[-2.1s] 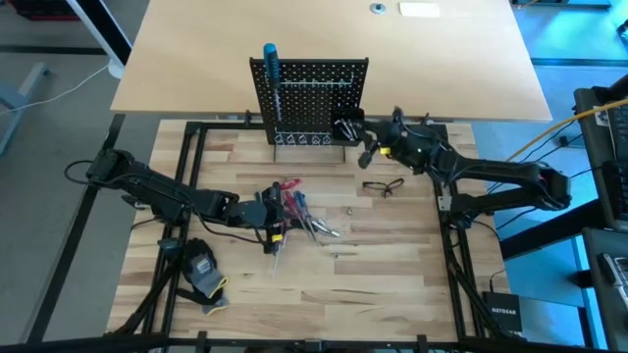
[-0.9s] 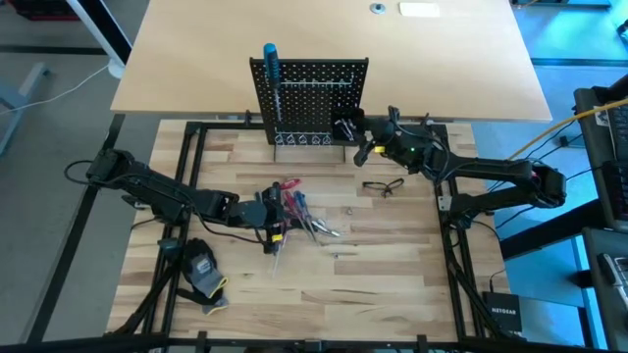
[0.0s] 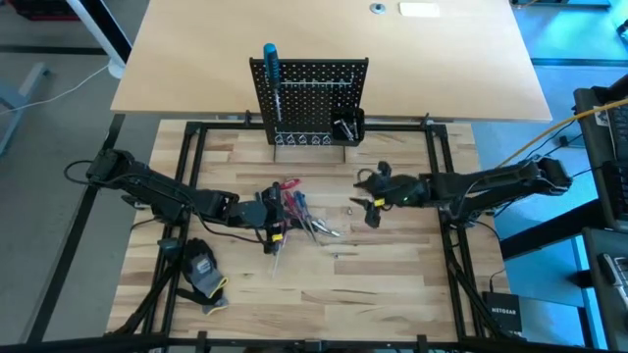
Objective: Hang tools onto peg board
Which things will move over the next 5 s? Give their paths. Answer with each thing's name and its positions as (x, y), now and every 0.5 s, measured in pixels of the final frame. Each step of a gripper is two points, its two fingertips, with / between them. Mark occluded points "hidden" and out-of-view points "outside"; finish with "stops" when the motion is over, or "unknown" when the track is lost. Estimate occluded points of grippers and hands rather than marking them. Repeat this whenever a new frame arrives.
short silver socket: (349, 211) (349, 211) hidden hidden hidden hidden (341, 195) (343, 172) (349, 140) (345, 134) (342, 130)
robot's right gripper: (350, 199)/(354, 187) (347, 212)/(354, 203) (345, 215)/(352, 207) (346, 214)/(353, 207) (348, 213)/(350, 210) (345, 212)/(347, 209) (342, 194)/(344, 191) (345, 173)/(347, 169) (352, 134)/(355, 131) (347, 129)/(350, 126) (346, 130)/(354, 121)

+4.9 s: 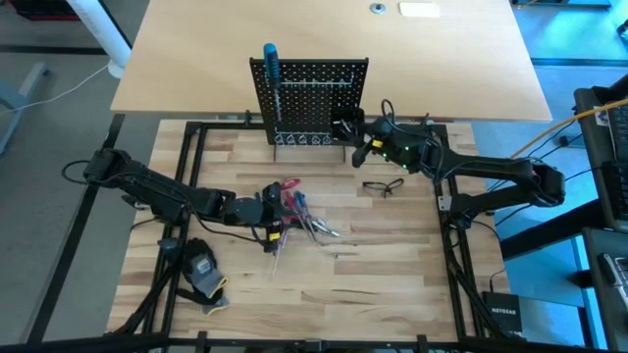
long silver socket: (329, 231) (329, 231) (329, 231) (329, 231) (329, 231) (329, 228) (331, 222) (333, 212) (339, 186) (342, 136) (343, 124)
robot's right gripper: (345, 131)/(353, 123) (340, 171)/(344, 157) (340, 223)/(340, 209) (334, 235)/(332, 222) (335, 237)/(334, 224) (337, 229)/(337, 217) (338, 221)/(338, 217) (340, 214)/(340, 210) (342, 184)/(343, 179) (346, 138)/(348, 133) (349, 127)/(352, 123)

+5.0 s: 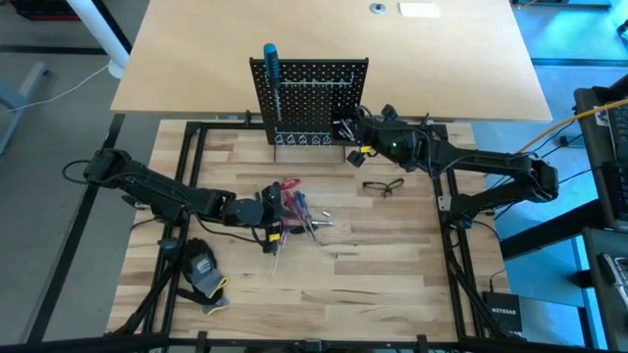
short silver socket: (326, 214) (326, 214) (326, 214) (326, 214) (326, 214) (326, 214) (326, 214) (325, 213) (323, 207) (325, 189) (335, 153)
robot's right gripper: (349, 127)/(352, 123) (348, 128)/(355, 120) (332, 175)/(337, 161) (327, 211)/(329, 199) (324, 219)/(327, 208) (325, 215)/(329, 205) (325, 220)/(328, 209) (326, 214)/(327, 211) (322, 210)/(323, 206) (322, 192)/(323, 187) (340, 152)/(343, 148)

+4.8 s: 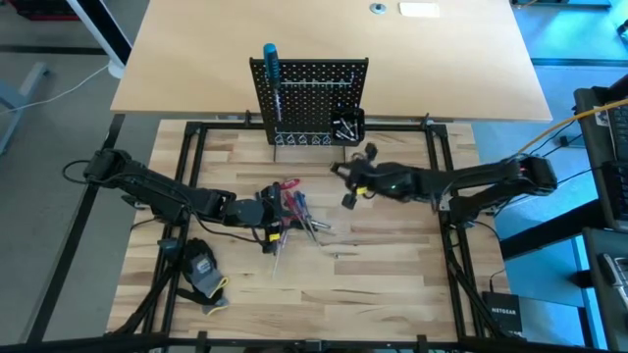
short silver socket: (331, 169) (341, 129) (343, 128) (343, 126) (343, 126) (343, 126) (343, 126) (343, 126) (343, 126) (343, 126) hidden
long silver socket: (320, 224) (320, 224) (320, 224) (320, 224) (320, 224) (320, 224) (320, 224) (320, 224) (322, 216) (325, 191) (331, 147)
robot's right gripper: (332, 168)/(334, 164) (347, 133)/(350, 128) (350, 126)/(355, 120) (337, 157)/(342, 145) (329, 209)/(330, 197) (323, 226)/(323, 215) (324, 231)/(324, 220) (325, 225)/(325, 222) (328, 218)/(329, 216) (332, 198)/(332, 195) (334, 148)/(335, 145)

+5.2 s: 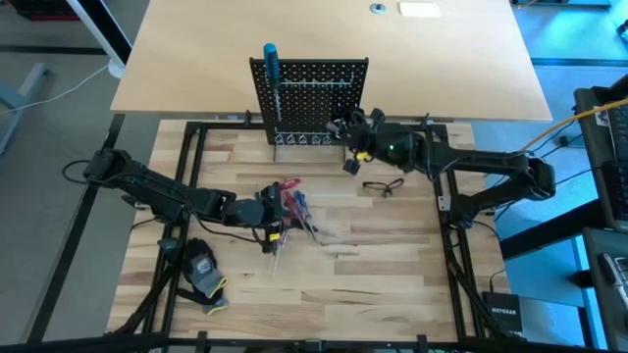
robot's right gripper: (339, 133)/(341, 130) (349, 131)/(350, 128) (349, 132)/(353, 126) (342, 161)/(346, 148) (341, 231)/(337, 218) (343, 258)/(338, 247) (341, 261)/(334, 251) (338, 260)/(334, 255) (337, 251)/(334, 248) (335, 219)/(333, 215) (340, 162)/(341, 157)

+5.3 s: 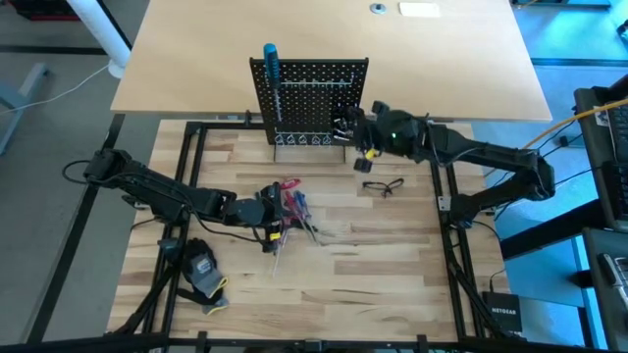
blue-handled screwdriver: (264, 218) (264, 218) (264, 218) (264, 218) (264, 218) (264, 218) (264, 218) (262, 217) (260, 215) (260, 206) (260, 193)
robot's left gripper: (294, 216)/(295, 225) (294, 216)/(295, 225) (282, 216)/(283, 225) (262, 212)/(266, 219) (254, 203)/(263, 210) (255, 208)/(263, 213) (258, 206)/(266, 211) (257, 208)/(262, 212) (256, 210)/(260, 214) (259, 201)/(262, 203) (277, 170)/(280, 173)
robot's right gripper: (345, 135)/(347, 130) (347, 131)/(350, 123) (350, 149)/(355, 137) (354, 202)/(356, 189) (353, 209)/(357, 198) stops

